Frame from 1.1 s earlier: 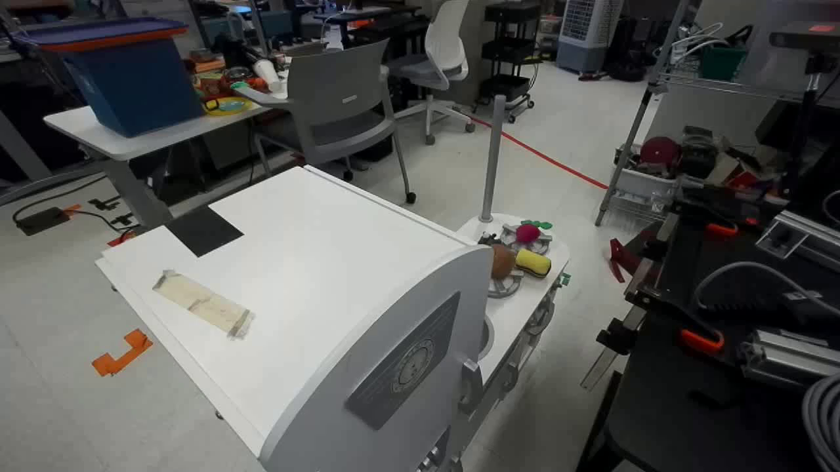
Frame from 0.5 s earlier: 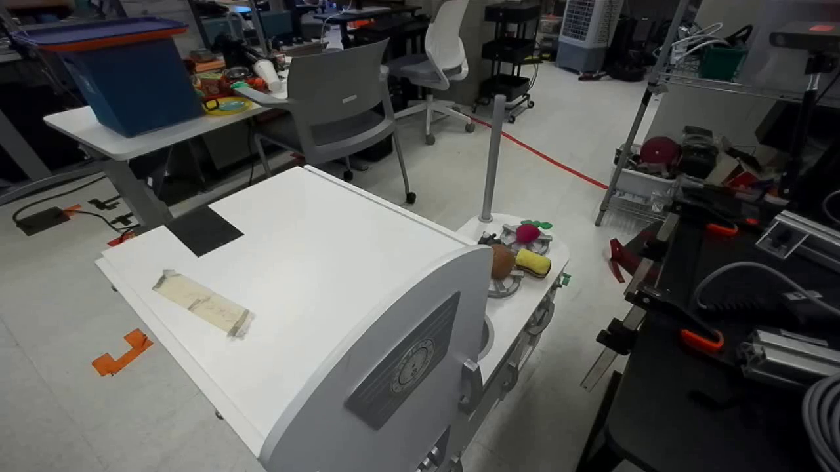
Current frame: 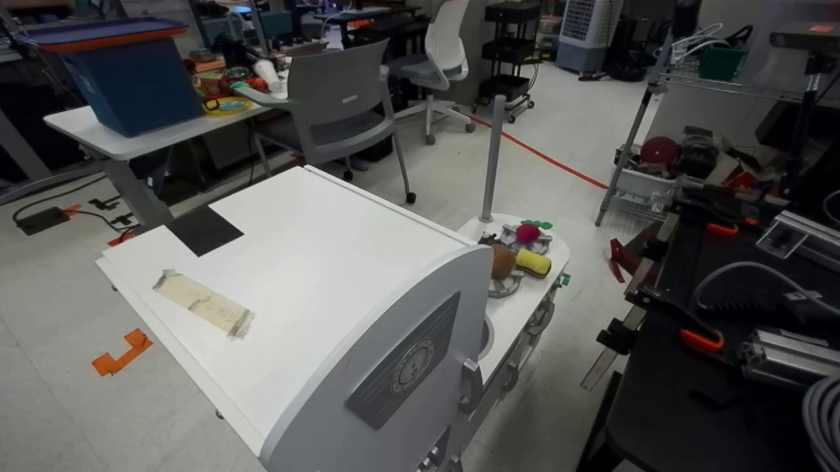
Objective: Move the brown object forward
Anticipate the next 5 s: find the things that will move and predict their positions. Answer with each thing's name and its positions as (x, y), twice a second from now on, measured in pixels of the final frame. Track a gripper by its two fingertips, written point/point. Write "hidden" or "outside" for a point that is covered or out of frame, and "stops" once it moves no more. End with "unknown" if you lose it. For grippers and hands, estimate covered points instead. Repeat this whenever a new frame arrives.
brown plush toy: (499, 261) (499, 261) (499, 261) (499, 261) (499, 261) (495, 258) (498, 254) (526, 256) (542, 267) (538, 280) (534, 286)
gripper: (683, 37)/(682, 35) (581, 150)/(567, 170) (534, 204)/(515, 224) (509, 223)/(489, 244) (505, 240)/(486, 260) (493, 251)/(481, 262) (487, 251)/(482, 256) (523, 250)/(519, 256) (537, 270)/(534, 275) (527, 281)/(525, 287) (522, 281)/(517, 295)

